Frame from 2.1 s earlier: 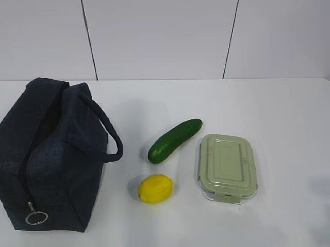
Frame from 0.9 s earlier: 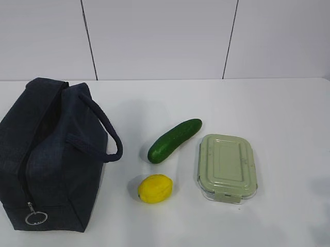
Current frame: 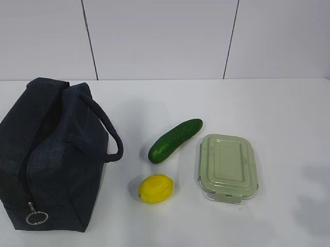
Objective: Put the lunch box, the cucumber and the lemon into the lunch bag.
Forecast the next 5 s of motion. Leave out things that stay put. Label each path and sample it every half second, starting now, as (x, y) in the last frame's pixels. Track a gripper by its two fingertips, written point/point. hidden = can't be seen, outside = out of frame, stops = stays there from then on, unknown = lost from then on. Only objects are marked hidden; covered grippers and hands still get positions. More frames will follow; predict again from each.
robot's right gripper: outside outside (311, 160)/outside (271, 136)/(291, 140) (276, 114)/(287, 127) (266, 143)/(276, 150) (259, 150)/(268, 160) (262, 153)/(274, 163) (259, 153)/(271, 166) (247, 169)/(256, 185) (247, 159)/(255, 174)

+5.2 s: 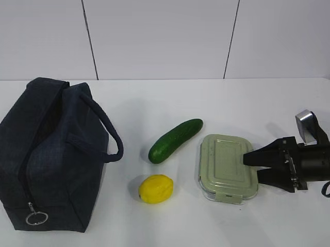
green-lidded glass lunch box: (228, 169) (228, 169) (228, 169) (228, 169) (227, 169) (224, 168) (223, 168) stops
robot's right gripper: (246, 162)/(254, 176) (246, 159)/(254, 173) (246, 158)/(254, 173) (242, 164)/(250, 179) (240, 163)/(248, 180) (234, 165)/(243, 181) (234, 162)/(242, 179) stops

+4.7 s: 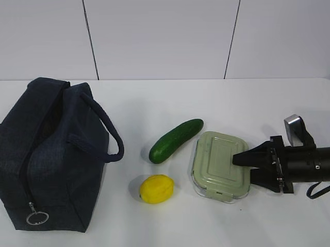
robot's right gripper: (235, 162)/(241, 176) (235, 163)/(241, 176) (235, 163)/(241, 176) (235, 163)/(241, 176) (235, 163)/(241, 176) (235, 163)/(241, 176) (235, 163)/(241, 176) (237, 162)/(243, 175) (237, 162)/(244, 175) (238, 155)/(245, 169) (232, 158)/(239, 172)

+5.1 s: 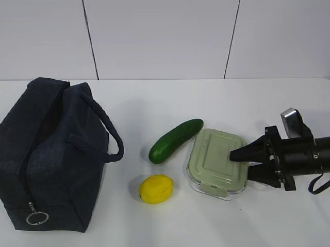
green-lidded glass lunch box: (217, 164) (219, 155) (220, 151) (221, 148) (222, 146) (222, 146) (222, 145) (223, 141) (223, 139) (223, 139) (207, 127)
robot's left gripper: outside outside outside outside outside outside outside outside/(8, 93) (13, 122)/(33, 113) (22, 121)/(29, 118) (24, 126)/(24, 126)
robot's right gripper: (232, 158)/(239, 172) (233, 153)/(240, 167) (235, 148)/(243, 163) (237, 140)/(244, 155) (237, 140)/(244, 155) (237, 140)/(244, 155) (237, 140)/(244, 155) (237, 135)/(245, 151) (238, 133)/(245, 149) (238, 133)/(245, 149) (229, 124)/(237, 140)

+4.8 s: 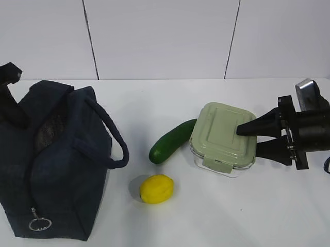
green-lidded glass lunch box: (223, 139) (191, 113) (189, 86) (156, 99) (132, 87) (114, 81) (96, 92) (103, 112) (98, 126) (93, 128) (82, 131)
navy lunch bag: (55, 161) (39, 155) (34, 150) (42, 147) (45, 146) (47, 144) (50, 144) (52, 147) (59, 151) (69, 153) (70, 154)
robot's left gripper: (25, 124)/(25, 124) (6, 113)/(6, 113) outside (17, 103)/(17, 103) (28, 103)/(28, 103) (28, 102)/(28, 102) (36, 101)/(36, 101) (47, 103)/(47, 103) (60, 106)/(60, 106) (68, 107)/(68, 107) (76, 107)/(76, 107)
robot's right gripper: (238, 133)/(245, 149) (208, 105)/(216, 122) (203, 77)/(211, 96) (174, 88)/(183, 108) (155, 85)/(165, 107) (138, 64)/(148, 88) (117, 75)/(131, 98) (122, 98)/(136, 117) (113, 113)/(129, 130) (104, 116)/(120, 131) (92, 120)/(110, 135)

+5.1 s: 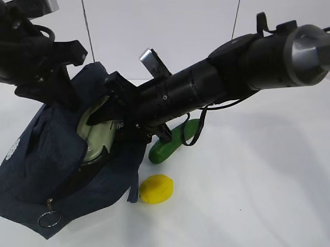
green-lidded glass lunch box: (80, 132) (70, 131) (67, 131) (80, 171) (73, 169) (69, 167) (71, 168) stops
navy lunch bag: (70, 154) (69, 153) (67, 153) (73, 164) (63, 161) (58, 159) (61, 159) (60, 159) (60, 158) (62, 155) (62, 155)
yellow lemon: (156, 189) (156, 189) (156, 189) (156, 189) (162, 191) (167, 193) (171, 195) stops
robot's left gripper: (76, 107)/(76, 107) (80, 106)/(80, 106) (81, 105)/(81, 105) (73, 107)/(73, 107) (38, 111)/(38, 111) (22, 110)/(22, 110) (22, 110)/(22, 110) (22, 110)/(22, 110) (24, 108)/(25, 108) (29, 104)/(29, 104) (30, 103)/(30, 103)
robot's right gripper: (91, 121)/(109, 136) (81, 121)/(97, 134) (77, 121)/(93, 135) (67, 120)/(87, 138) (58, 126)/(80, 143) (95, 109)/(110, 127) (136, 114)/(149, 127) (161, 112)/(174, 113) (189, 101)/(185, 83) (189, 119)/(179, 99) (180, 140)/(167, 122)

